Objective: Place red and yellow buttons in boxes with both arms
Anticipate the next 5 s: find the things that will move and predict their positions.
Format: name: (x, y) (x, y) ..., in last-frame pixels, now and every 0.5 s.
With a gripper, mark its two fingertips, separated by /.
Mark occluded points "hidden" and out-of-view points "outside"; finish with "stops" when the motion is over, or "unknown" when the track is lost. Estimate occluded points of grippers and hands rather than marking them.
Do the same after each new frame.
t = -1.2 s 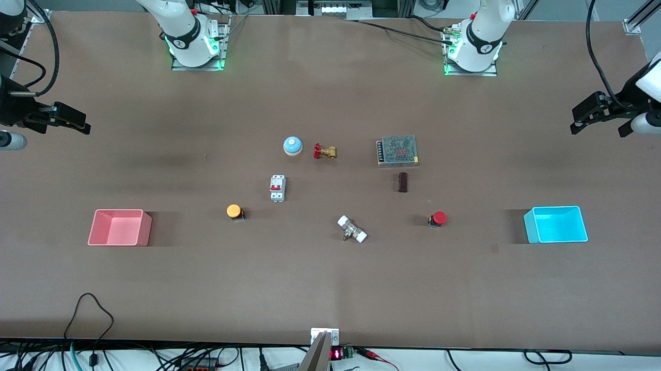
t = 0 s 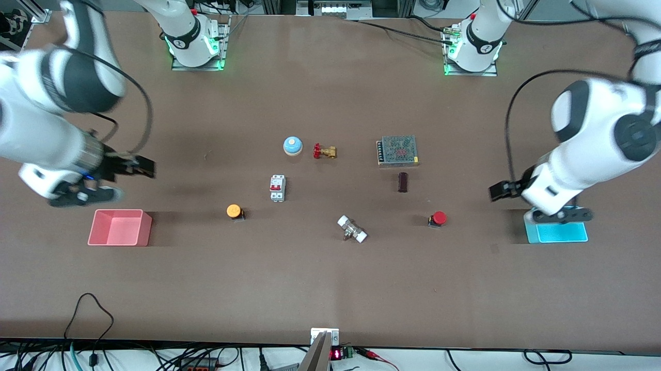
yellow push button: (236, 212) (236, 212) (236, 212) (236, 212) (236, 212) (236, 214) (194, 224) (142, 230) (114, 226) (117, 223) (121, 224)
red push button: (437, 218) (437, 218) hidden hidden (437, 218) (444, 222) (490, 227) (541, 226) (568, 218) (561, 220) (553, 222)
robot's left gripper: (493, 198)/(526, 197) (448, 216)/(477, 212) (422, 217)/(450, 211) (427, 219)/(452, 214) (431, 220)/(446, 217) (437, 222)/(450, 220) (482, 232)/(495, 229) (536, 223)/(550, 222) (568, 215)/(582, 216) (553, 220)/(566, 221) (550, 221)/(563, 221)
robot's right gripper: (115, 179)/(151, 175) (175, 203)/(207, 200) (210, 206)/(240, 202) (216, 212)/(244, 209) (219, 211)/(245, 208) (227, 212)/(239, 211) (218, 221)/(229, 220) (132, 228)/(144, 229) (107, 223)/(119, 224) (112, 219)/(124, 219) (117, 222)/(128, 222)

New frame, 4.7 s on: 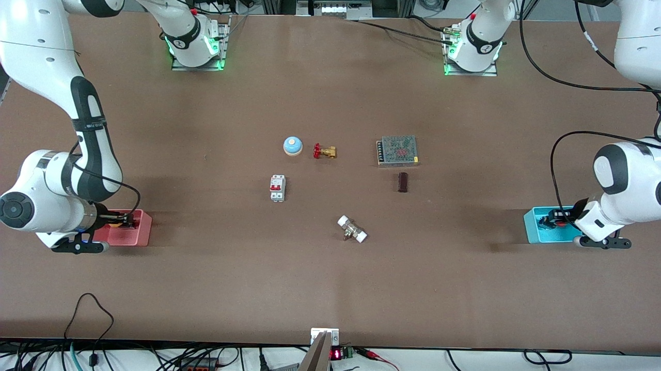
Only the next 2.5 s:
robot's left gripper: (550, 220)/(563, 221) (548, 222)/(566, 222) (544, 230)/(575, 233) (539, 217)/(574, 219) (567, 179)/(609, 180) (561, 156)/(605, 158)
robot's right gripper: (116, 219)/(127, 220) (117, 223)/(128, 223) (95, 230)/(125, 232) (68, 207)/(102, 208) (44, 162)/(83, 161) (53, 144)/(92, 141)

